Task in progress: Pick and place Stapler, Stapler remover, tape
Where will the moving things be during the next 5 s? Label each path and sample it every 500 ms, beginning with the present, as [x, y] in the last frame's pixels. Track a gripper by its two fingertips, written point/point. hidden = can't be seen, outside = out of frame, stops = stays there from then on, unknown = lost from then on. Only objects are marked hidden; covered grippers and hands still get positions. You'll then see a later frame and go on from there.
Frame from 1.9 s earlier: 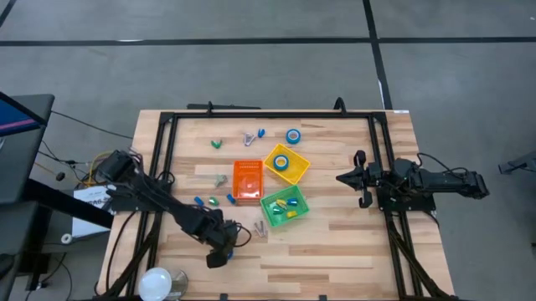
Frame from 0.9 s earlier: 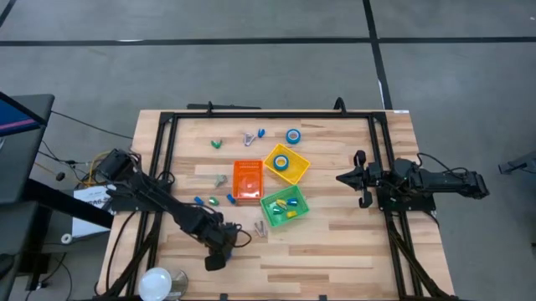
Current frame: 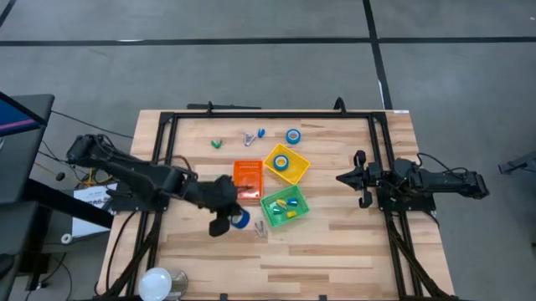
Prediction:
dark blue tape roll: [240, 218] [257, 178] [269, 155] [282, 154] [285, 153] [286, 154] [286, 161] [286, 165] [292, 167] [297, 168] [297, 168]
robot's left gripper: [243, 211]/[243, 213] [263, 163]/[263, 165] [274, 146]/[274, 148] [287, 148]/[287, 150] [288, 147]/[288, 149] [289, 147]/[289, 149] [290, 158]/[290, 159] [290, 157]/[291, 164] [291, 147]/[292, 159] [286, 148]/[287, 160] [264, 147]/[265, 159]

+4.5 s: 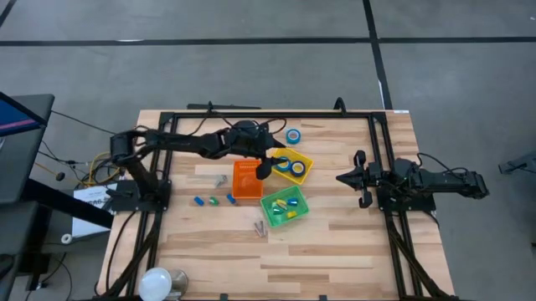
robot's left gripper: [286, 148]/[287, 160] [264, 147]/[265, 159] [249, 156]/[249, 167] [228, 165]/[230, 174] [215, 164]/[222, 170] [208, 179]/[215, 184] [209, 181]/[215, 188] [213, 180]/[220, 187] [213, 178]/[222, 187] [216, 179]/[222, 185] [218, 184]/[221, 186]

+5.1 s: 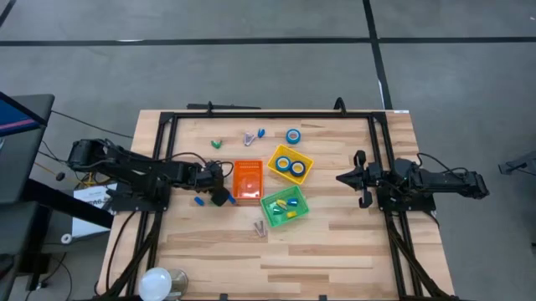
grey staple remover: hidden [223, 175] [232, 171] [246, 166] [249, 173] [248, 176] stops
robot's left gripper: [219, 184]/[221, 186] [221, 182]/[222, 183] [224, 175]/[225, 176] [244, 169]/[244, 170] [247, 176]/[248, 177] [247, 179]/[248, 181] [246, 177]/[249, 182] [245, 174]/[250, 183] [244, 162]/[248, 172] [245, 136]/[250, 146] [233, 122]/[240, 131]

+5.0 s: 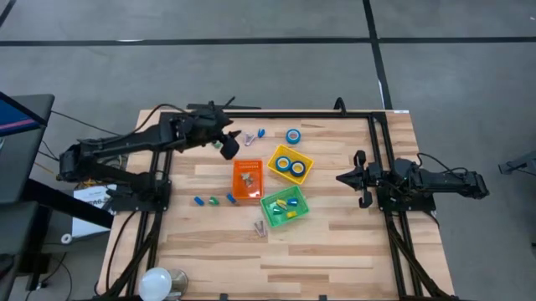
robot's left gripper: [233, 122]/[240, 131] [228, 128]/[236, 133] [221, 137]/[232, 142] [217, 138]/[231, 138] [211, 139]/[225, 139] [210, 144]/[224, 143] [207, 147]/[220, 145] [207, 147]/[220, 145] [210, 147]/[218, 145] [212, 147]/[217, 146] [214, 145]/[218, 144]

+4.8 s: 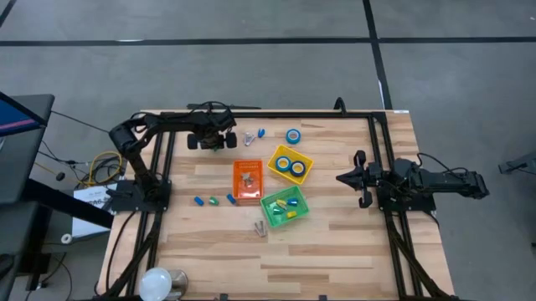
green mini stapler: [214, 146] hidden hidden [263, 172] [270, 190] [276, 204] stops
robot's left gripper: [213, 147]/[217, 147] [217, 140]/[222, 140] [240, 139]/[244, 140] [262, 166]/[264, 169] [273, 190]/[274, 194] [278, 201]/[279, 205] [277, 200]/[280, 211] [271, 198]/[272, 210] [249, 193]/[251, 204] [229, 195]/[233, 204] [227, 195]/[225, 206]

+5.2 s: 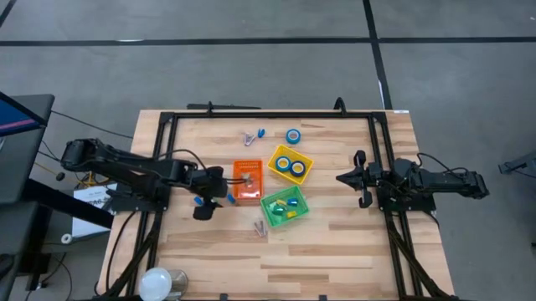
blue mini stapler: [231, 198] [231, 198] [231, 198] [231, 199] [231, 200] [231, 200] [231, 203] [230, 205] [234, 212] [248, 200] [264, 193]
robot's left gripper: [226, 195]/[222, 207] [227, 192]/[224, 204] [232, 193]/[228, 204] [232, 195]/[228, 204] [231, 197]/[229, 202] [231, 198]/[230, 201] [231, 201]/[229, 205] [229, 202]/[227, 206] [232, 210]/[231, 214] [246, 198]/[245, 202] [274, 192]/[273, 197]

